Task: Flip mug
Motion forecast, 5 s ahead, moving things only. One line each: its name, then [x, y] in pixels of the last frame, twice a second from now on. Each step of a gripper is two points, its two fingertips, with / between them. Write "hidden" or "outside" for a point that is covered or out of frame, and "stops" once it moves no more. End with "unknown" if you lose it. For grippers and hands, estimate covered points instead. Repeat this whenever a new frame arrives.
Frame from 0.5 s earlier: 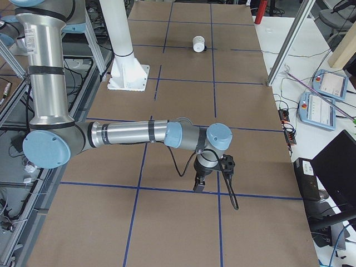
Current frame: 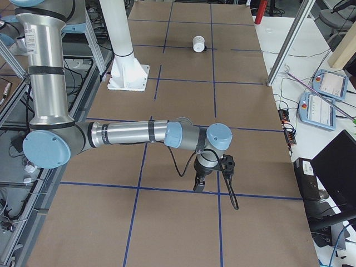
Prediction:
white mug: [199, 44] [199, 44] [199, 44] [199, 44] [199, 44] [199, 44] [199, 44] [200, 45] [201, 45] [203, 48] [203, 53]
right gripper: outside outside [201, 13]/[201, 13] [202, 17]/[201, 17] [202, 22]/[201, 23] [202, 29]/[201, 30] [202, 37]/[200, 38] [203, 39]/[200, 40] [203, 41]/[201, 41] [205, 44]/[203, 43] [205, 50]/[204, 49]

